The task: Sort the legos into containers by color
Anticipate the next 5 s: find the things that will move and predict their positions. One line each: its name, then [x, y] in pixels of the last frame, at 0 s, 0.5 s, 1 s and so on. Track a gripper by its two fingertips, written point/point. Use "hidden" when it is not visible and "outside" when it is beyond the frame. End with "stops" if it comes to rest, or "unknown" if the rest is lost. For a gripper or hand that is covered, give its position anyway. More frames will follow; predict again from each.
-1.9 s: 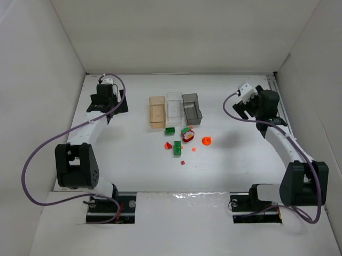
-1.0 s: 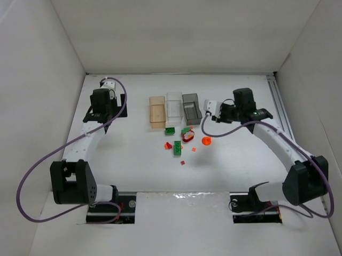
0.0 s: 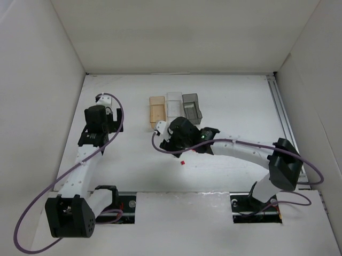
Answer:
long green brick: hidden [177, 148] [179, 149] [183, 151] [182, 152] stops
robot's left gripper: [97, 123]/[118, 123] [91, 124]/[113, 123] [89, 126]/[112, 126] [90, 128]/[113, 128] [90, 128]/[113, 129] stops
robot's right gripper: [169, 150]/[173, 140] [169, 144]/[179, 138] [171, 150]/[183, 145] [176, 150]/[185, 146] [182, 145]/[189, 142] [182, 145]/[184, 144] [180, 146]/[185, 144] [181, 138]/[186, 136] [192, 115]/[191, 109] [182, 152]/[177, 149] [186, 160]/[178, 155]

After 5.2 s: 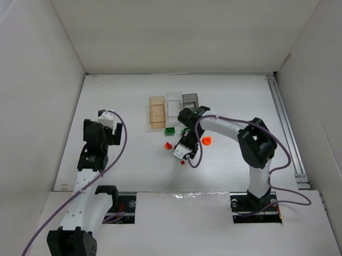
long green brick: [182, 154] [182, 154] [181, 153] [178, 141] [173, 124] [172, 125] [169, 126] [166, 128] [164, 129] [164, 129] [165, 132]
small square green brick: [178, 155] [178, 155] [178, 154] [175, 141] [170, 122] [169, 124] [165, 125] [162, 127] [161, 128] [160, 128] [158, 125]
robot's left gripper: [92, 130]/[114, 132] [93, 130]/[115, 133] [93, 129]/[115, 132] [94, 129]/[115, 132] [120, 112]/[134, 121] [142, 120]/[150, 126] [151, 123]/[157, 129] [153, 122]/[159, 130] [156, 125]/[161, 133] [157, 125]/[161, 131] [159, 131]/[161, 134]
robot's right gripper: [186, 159]/[179, 155] [189, 152]/[182, 147] [188, 154]/[182, 150] [183, 150]/[182, 149] [173, 112]/[172, 110] [177, 121]/[175, 120] [172, 122]/[171, 121] [170, 124]/[168, 123] [168, 122]/[167, 121] [165, 126]/[164, 125] [165, 126]/[164, 125]

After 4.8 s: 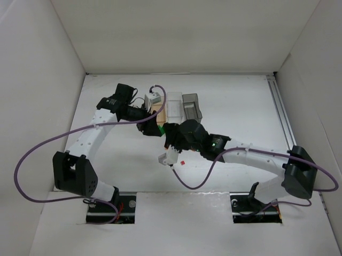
long green brick: [164, 129] [168, 138] [173, 137] [178, 108] [176, 96] [165, 94] [156, 105] [155, 113] [155, 114] [155, 114] hidden
small square green brick: [160, 129] [154, 120] [152, 105] hidden hidden [161, 115] [161, 115] [161, 115] [161, 115] [161, 115] hidden
robot's left gripper: [158, 129]/[162, 134] [159, 130]/[161, 133] [150, 108]/[154, 111] [153, 101]/[157, 102] [152, 105]/[162, 107] [108, 68]/[124, 68] [102, 91]/[119, 90] [100, 92]/[120, 91] [108, 94]/[128, 97] [145, 113]/[153, 119] [166, 129]/[169, 138]
robot's right gripper: [165, 126]/[164, 125] [166, 127]/[164, 126] [175, 134]/[174, 133] [186, 97]/[186, 94] [182, 98]/[183, 96] [168, 93]/[168, 90] [160, 105]/[160, 102] [158, 106]/[158, 96] [185, 78]/[190, 67] [218, 101]/[222, 91] [225, 101]/[230, 91]

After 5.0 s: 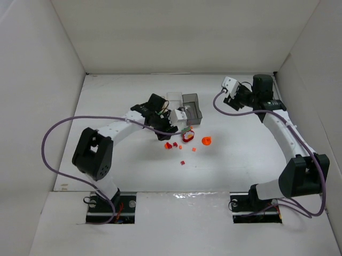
medium green brick: hidden [170, 131] [170, 132] [169, 133] [167, 128] [162, 115] [158, 102] [158, 102] [158, 102] hidden hidden
robot's left gripper: [167, 129]/[169, 138] [170, 123]/[171, 132] [172, 124]/[171, 134] [171, 130]/[171, 134] [170, 132]/[170, 135] [160, 89]/[162, 93] [157, 96]/[158, 99] [155, 93]/[159, 100] [152, 84]/[157, 92] [160, 102]/[164, 111] [172, 122]/[168, 130]
robot's right gripper: [226, 101]/[230, 91] [229, 103]/[234, 93] [234, 104]/[239, 95] [233, 105]/[238, 96] [232, 104]/[238, 95] [228, 105]/[232, 95] [226, 101]/[231, 91] [226, 101]/[231, 90] [193, 130]/[191, 117] [194, 134]/[194, 119] [227, 111]/[239, 96]

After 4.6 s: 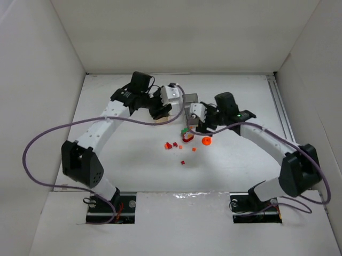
red flower brick with green piece: [188, 135] [188, 135] [188, 135] [188, 135] [188, 135] [188, 135] [189, 138] [190, 142] stops
robot's left gripper: [167, 106]/[169, 115] [174, 122]/[168, 129] [185, 123]/[178, 129] [191, 126]/[179, 135] [190, 127]/[178, 135] [190, 128]/[179, 135] [188, 131]/[184, 133] [185, 136]/[183, 137] [184, 120]/[182, 127] [166, 101]/[170, 108] [164, 106]/[168, 111]
robot's right gripper: [198, 130]/[201, 115] [230, 111]/[242, 96] [230, 112]/[243, 96] [230, 113]/[243, 98] [232, 113]/[244, 98] [232, 113]/[244, 98] [231, 114]/[243, 98] [228, 115]/[239, 99] [224, 126]/[228, 107] [199, 135]/[201, 122] [190, 138]/[188, 120]

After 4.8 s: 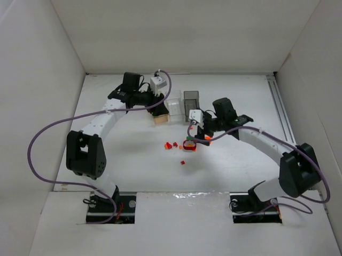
red flower brick with green piece: [190, 143] [190, 143] [190, 143] [190, 143] [190, 143] [190, 141] [195, 111] [193, 103] [187, 99] stops
robot's left gripper: [165, 106]/[169, 112] [159, 103]/[163, 108] [154, 100]/[159, 105] [153, 100]/[158, 105] [151, 101]/[156, 106] [153, 102]/[156, 105] [161, 104]/[164, 106] [180, 99]/[181, 100] stops
robot's right gripper: [193, 141]/[194, 123] [193, 141]/[188, 124] [193, 150]/[187, 134] [191, 149]/[188, 134] [191, 151]/[189, 136] [191, 146]/[190, 136] [196, 114]/[200, 100] [193, 105]/[199, 92] [187, 104]/[193, 90] stops

